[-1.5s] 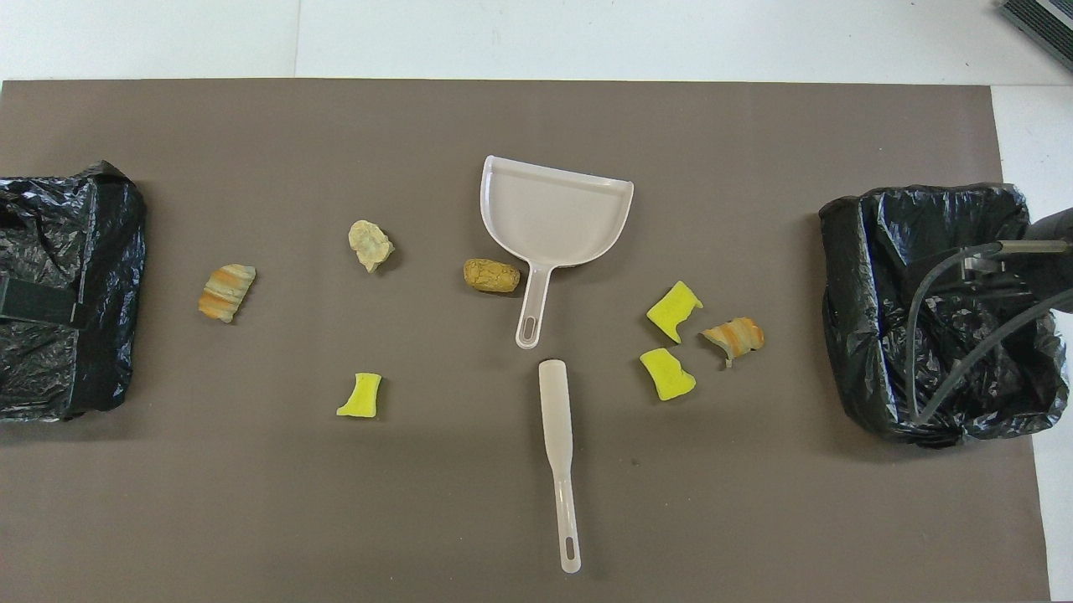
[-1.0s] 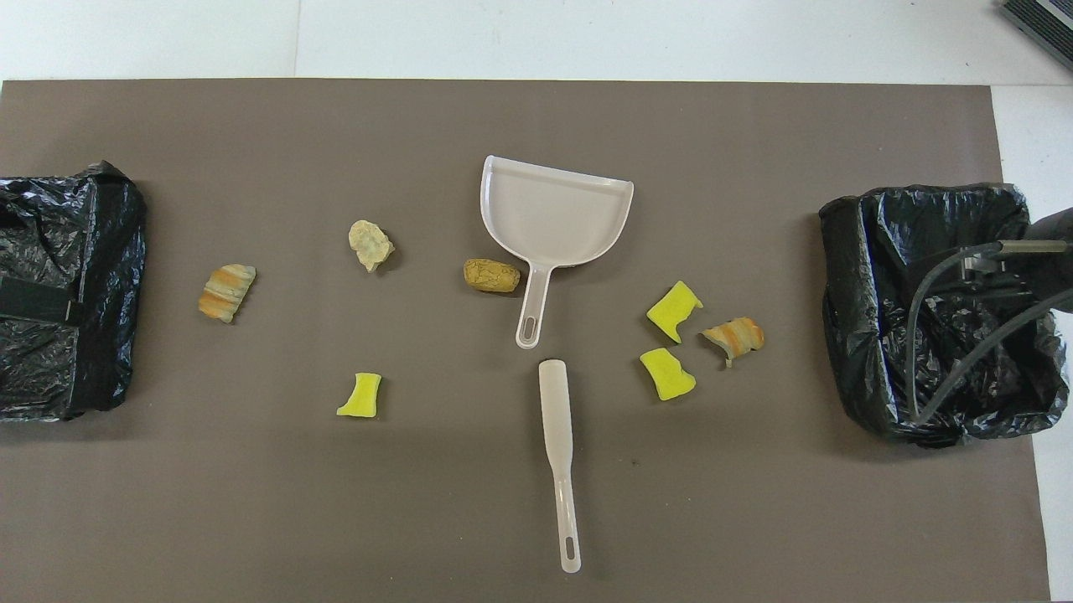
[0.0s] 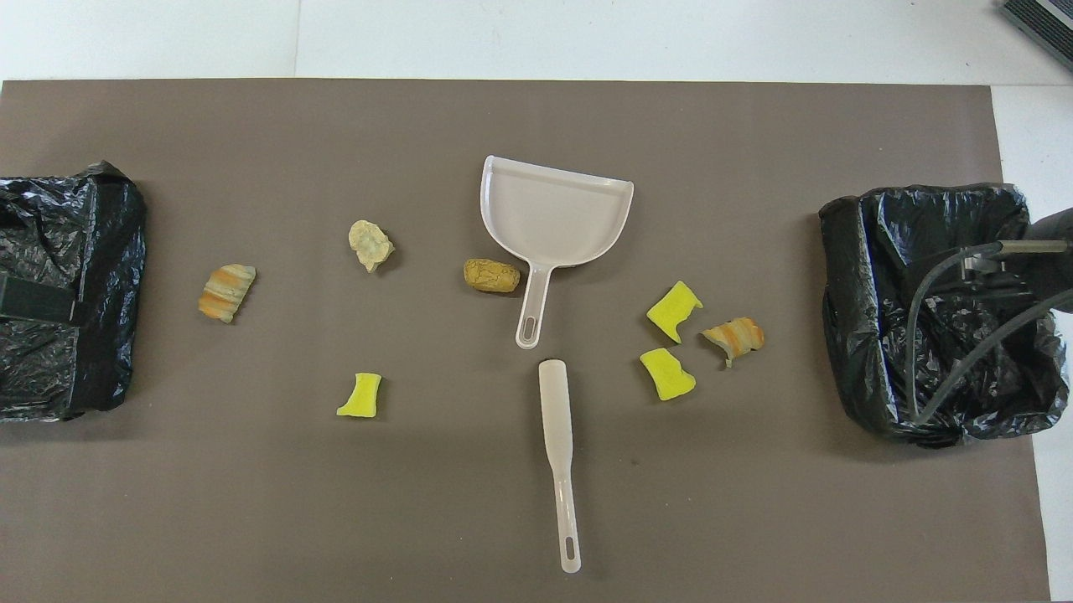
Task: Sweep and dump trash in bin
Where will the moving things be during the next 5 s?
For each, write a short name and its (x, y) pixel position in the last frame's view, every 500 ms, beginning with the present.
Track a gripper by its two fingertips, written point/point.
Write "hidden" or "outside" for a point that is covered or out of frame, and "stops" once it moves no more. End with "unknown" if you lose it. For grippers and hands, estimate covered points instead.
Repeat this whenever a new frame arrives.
beige hand brush: (560, 456) (560, 456) (560, 456) (560, 456) (560, 456) (560, 456) (558, 454) (546, 443) (486, 451) (333, 384) (199, 303)
robot's left gripper: (74, 313)/outside (135, 322)/(40, 309) (333, 356)/(247, 337) (466, 411)/(392, 387) (566, 464)/(499, 448) (602, 513)/(538, 502) (588, 507)/(546, 502) (558, 483)/(540, 482) (500, 503)/(480, 503) (358, 432)/(337, 436) (213, 347)/(192, 352)
robot's right gripper: (1000, 296)/(908, 291) (1000, 296)/(908, 291) (1000, 296)/(908, 291) (1000, 296)/(908, 291) (1000, 296)/(908, 291) (1000, 296)/(908, 291) (1000, 304)/(907, 299) (986, 294)/(894, 292) (825, 274)/(747, 263) (632, 280)/(567, 259) (541, 303)/(482, 278)

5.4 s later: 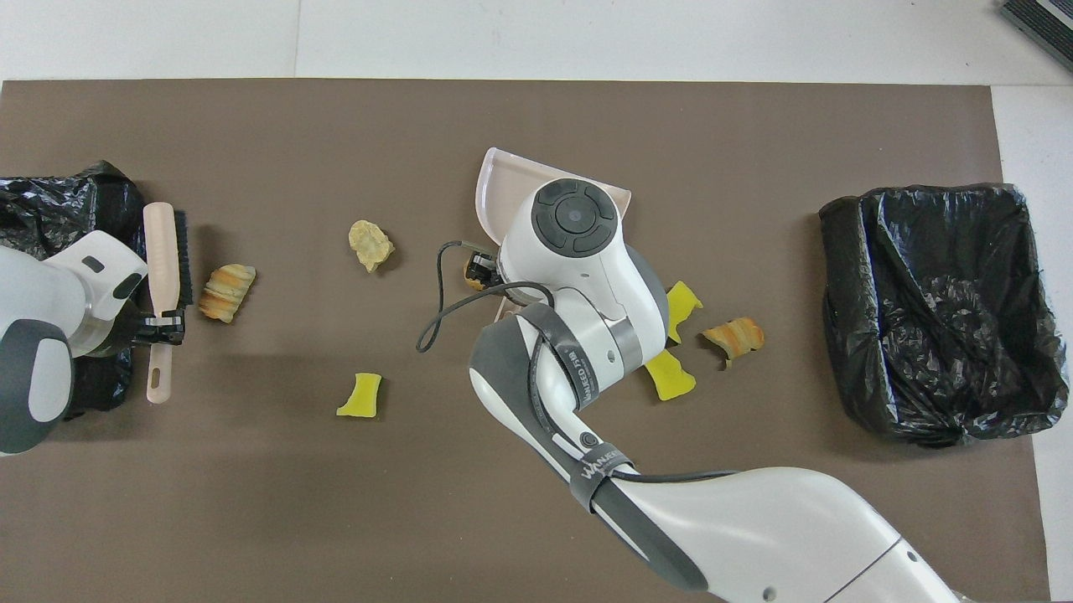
beige dustpan: (547, 223) (547, 221) (555, 180) (585, 172) (616, 232) (580, 300) (558, 317) (522, 317) (526, 314) (526, 313) (525, 325)
beige hand brush: (164, 291) (203, 296) (245, 293) (261, 291) (272, 289) (317, 285) (338, 279) (382, 296) (467, 340) (432, 353) (376, 404)
orange-striped bread piece: (226, 291) (245, 283) (285, 278) (302, 276) (315, 274) (355, 265) (376, 262) (417, 288) (501, 305) (508, 309) (505, 324)
pale bread piece: (371, 245) (371, 245) (371, 245) (371, 245) (371, 244) (379, 238) (399, 232) (432, 238) (507, 256) (517, 260) (510, 275)
golden-brown nugget: (491, 275) (491, 275) (491, 275) (491, 275) (491, 275) (485, 275) (458, 277) (447, 295) (535, 303) (549, 314) (554, 325)
robot's left gripper: (172, 334)/(153, 337) (209, 338)/(192, 340) (255, 333)/(238, 334) (266, 334)/(249, 334) (276, 331)/(259, 332) (332, 326)/(315, 326) (340, 317)/(324, 317) (387, 338)/(370, 336) (472, 383)/(455, 382) (462, 385)/(444, 388) (416, 428)/(399, 439)
robot's right gripper: (539, 303)/(488, 284) (523, 299)/(504, 292) (555, 271)/(534, 270) (660, 241)/(642, 253) (721, 238)/(717, 259) (675, 286)/(677, 306) (651, 306)/(650, 326) (613, 322)/(610, 342) stops

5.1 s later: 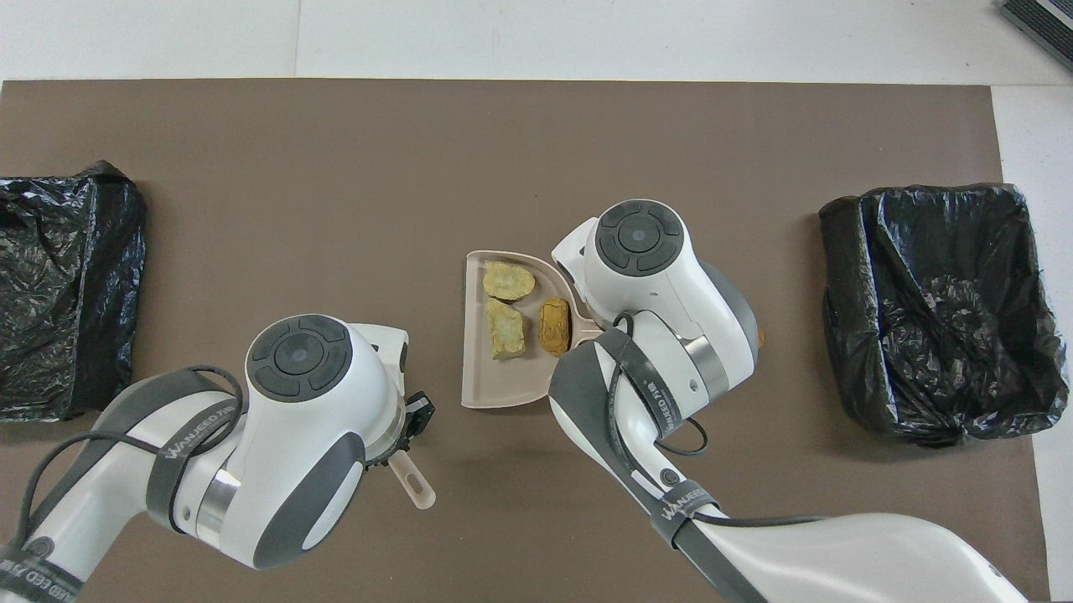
beige dustpan: (525, 328) (522, 336) (521, 337) (522, 337) (524, 337) (531, 321) (600, 289) (726, 264) (913, 287) (1041, 330) (1071, 338)
beige hand brush: (364, 419) (349, 476) (389, 421) (446, 372) (450, 371) (409, 357) (378, 351) (390, 371) (462, 462) (489, 494) (499, 493)
orange-striped bread piece: (505, 328) (500, 336) (500, 337) (513, 337) (517, 337) (525, 322) (593, 292) (719, 268) (901, 295) (1029, 336) (1071, 343)
pale bread piece: (508, 280) (502, 286) (501, 286) (502, 286) (506, 285) (518, 269) (592, 234) (719, 203) (901, 226) (1021, 268) (1056, 282)
golden-brown nugget: (555, 327) (550, 331) (550, 332) (550, 332) (553, 332) (563, 321) (634, 296) (763, 276) (945, 302) (1071, 340) hidden
yellow sponge scrap: hidden (360, 397) (408, 366) (474, 323) (480, 322) (485, 304) (554, 266) (679, 235) (862, 257) (980, 303) (1022, 319)
robot's left gripper: (403, 441)/(386, 453) (381, 506)/(365, 518) (417, 453)/(401, 460) (473, 409)/(457, 413) (468, 409)/(452, 412) (428, 394)/(411, 398) (361, 359)/(343, 364) (405, 408)/(387, 412) (481, 503)/(462, 506) (504, 536)/(485, 539) (509, 483)/(447, 501)
robot's right gripper: (616, 319)/(616, 339) (611, 322)/(611, 342) (611, 322)/(612, 343) (612, 324)/(612, 344) (613, 325)/(613, 345) (623, 319)/(622, 339) (675, 295)/(671, 316) (843, 282)/(839, 304) (1035, 315)/(1032, 337) outside outside

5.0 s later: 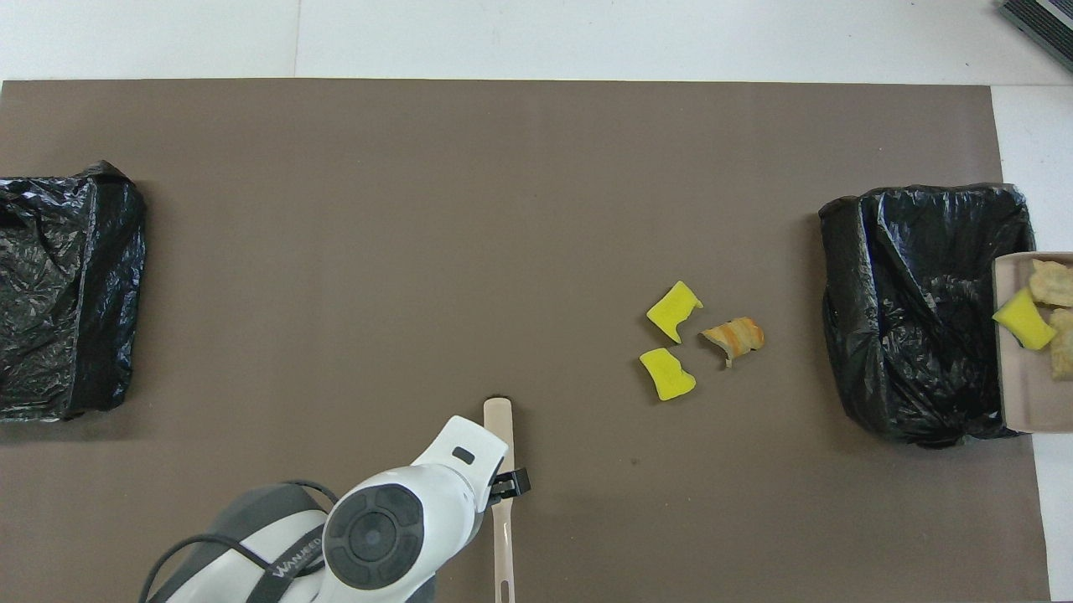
beige dustpan: (1071, 338) (1071, 319) (1071, 303) (1064, 281) (1055, 270) (1010, 266) (907, 247) (734, 216) (586, 213) (488, 224) (485, 226)
orange-striped bread piece: (1071, 343) (996, 337) (920, 339) (890, 342) (890, 342) (890, 342) (890, 342) hidden (890, 342) stops
pale bread piece: (1058, 283) (1036, 271) (1030, 263) (1000, 259) (910, 281) (895, 291) hidden hidden (895, 291) stops
golden-brown nugget: hidden (1036, 328) (970, 338) (931, 342) (932, 342) (932, 342) (932, 342) hidden (932, 342) stops
yellow sponge scrap: (1024, 320) (970, 301) (955, 293) (964, 291) (971, 295) (971, 295) hidden hidden (971, 295) stops
robot's left gripper: (506, 478)/(442, 497) (413, 370)/(347, 391) (311, 297)/(242, 305) (187, 288)/(111, 286) (156, 293)/(73, 289) (152, 295)/(64, 289) (145, 296)/(56, 290) (145, 300)/(56, 294) (132, 300)/(42, 295) stops
robot's right gripper: outside outside outside outside outside outside (1038, 285)/(1024, 309) (805, 314)/(780, 324) (617, 293)/(594, 293) (501, 304)/(480, 303) (496, 306)/(472, 305)

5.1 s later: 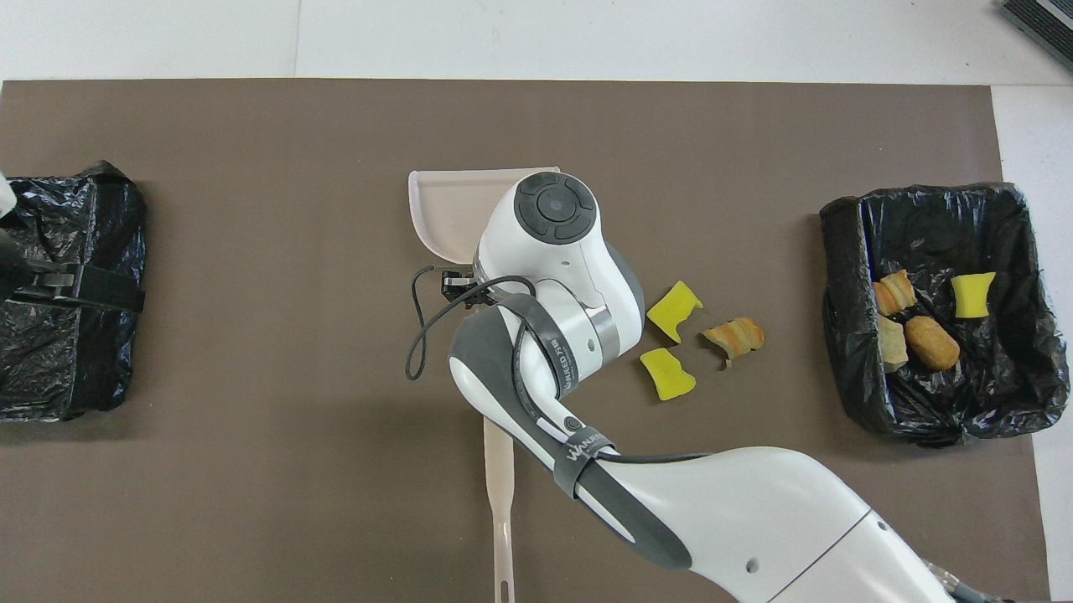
beige hand brush: (500, 492) (500, 492) (500, 492) (500, 492) (500, 492) (500, 492) (510, 476) (607, 429) (739, 373) (776, 372) (726, 384)
orange-striped bread piece: (734, 338) (734, 338) (734, 338) (734, 338) (734, 338) (734, 338) (734, 338) (734, 338) (734, 338) (735, 337) (695, 341)
robot's left gripper: (133, 299)/(42, 294) (189, 279)/(102, 268) (363, 229)/(291, 217) (478, 264)/(413, 255) (513, 310)/(451, 305) (504, 316)/(466, 314) (501, 317)/(468, 315) (494, 322)/(473, 321) (498, 324)/(469, 322) (496, 325)/(475, 324) (470, 319)/(450, 311)
robot's right gripper: (499, 304)/(470, 302) (560, 315)/(493, 312) (535, 449)/(465, 453) (530, 533)/(464, 539) (528, 563)/(474, 568) (514, 560)/(486, 563) (511, 548)/(493, 548) (589, 511)/(569, 510) (753, 438)/(733, 439) (802, 428)/(783, 430) (751, 440)/(732, 441)

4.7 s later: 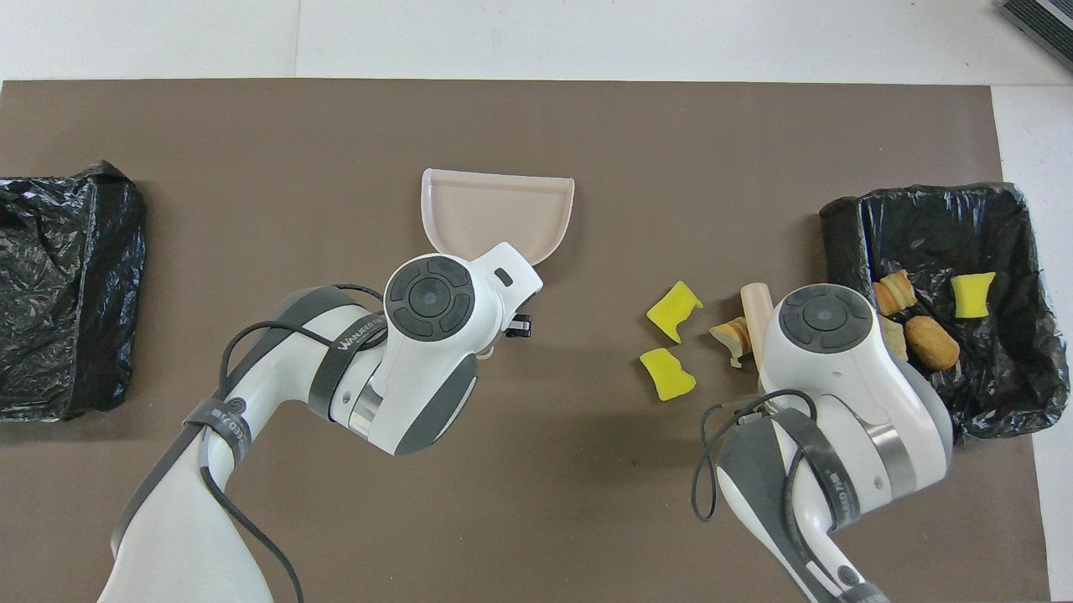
beige dustpan: (495, 231) (483, 222) (472, 275) (466, 330) (475, 343) (487, 342) (494, 338) (465, 321) (371, 295) (221, 280) (65, 303)
beige hand brush: (768, 379) (707, 387) (727, 397) (739, 407) (680, 403) (601, 389) (567, 394) (597, 424) (587, 457) (542, 481) (523, 482)
yellow sponge scrap: (674, 310) (655, 311) (636, 317) (620, 322) (610, 323) (536, 319) (483, 312) (452, 293) (360, 265) (216, 249) (59, 270)
yellow sponge scrap: (667, 373) (656, 373) (641, 377) (627, 380) (624, 382) (552, 381) (498, 377) (464, 362) (370, 340) (224, 331) (69, 355)
orange-striped bread piece: (736, 337) (677, 343) (659, 345) (646, 347) (634, 345) (565, 340) (516, 333) (483, 318) (393, 293) (251, 280) (97, 301)
robot's left gripper: (496, 326)/(475, 324) (440, 312)/(421, 302) (349, 333)/(338, 313) (348, 359)/(344, 336) (361, 366)/(359, 344) (372, 368)/(370, 347) (386, 360)/(384, 338) (357, 341)/(356, 320) (252, 307)/(253, 283) (72, 292)/(74, 266) outside
robot's right gripper: (795, 433)/(776, 435) (724, 443)/(706, 443) (724, 441)/(705, 441) (762, 467)/(742, 468) (696, 464)/(678, 463) (601, 441)/(584, 439) (552, 455)/(535, 454) (644, 485)/(623, 486) (594, 542)/(574, 543) (555, 540)/(536, 541) (538, 546)/(520, 547)

